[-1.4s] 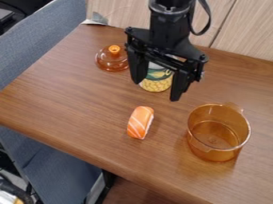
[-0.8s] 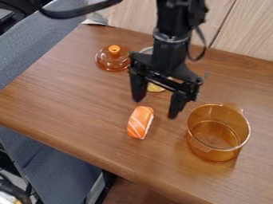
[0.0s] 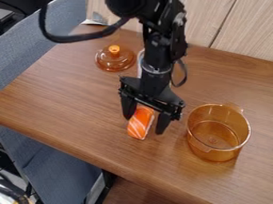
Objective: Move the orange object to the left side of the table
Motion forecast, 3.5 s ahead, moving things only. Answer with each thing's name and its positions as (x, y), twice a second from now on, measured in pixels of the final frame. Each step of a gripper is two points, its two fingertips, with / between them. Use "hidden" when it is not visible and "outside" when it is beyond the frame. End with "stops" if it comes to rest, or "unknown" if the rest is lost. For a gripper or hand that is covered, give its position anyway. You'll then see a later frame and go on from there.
orange salmon sushi toy: (140, 123) (132, 105) (124, 88) (109, 67) (74, 62) (65, 75) stops
black robot gripper: (128, 118)/(159, 133) (120, 104)/(149, 116) (112, 90)/(139, 99) (98, 71)/(123, 78) (64, 65)/(87, 70) (56, 79)/(77, 83) (52, 82)/(75, 86) (52, 74)/(79, 78)

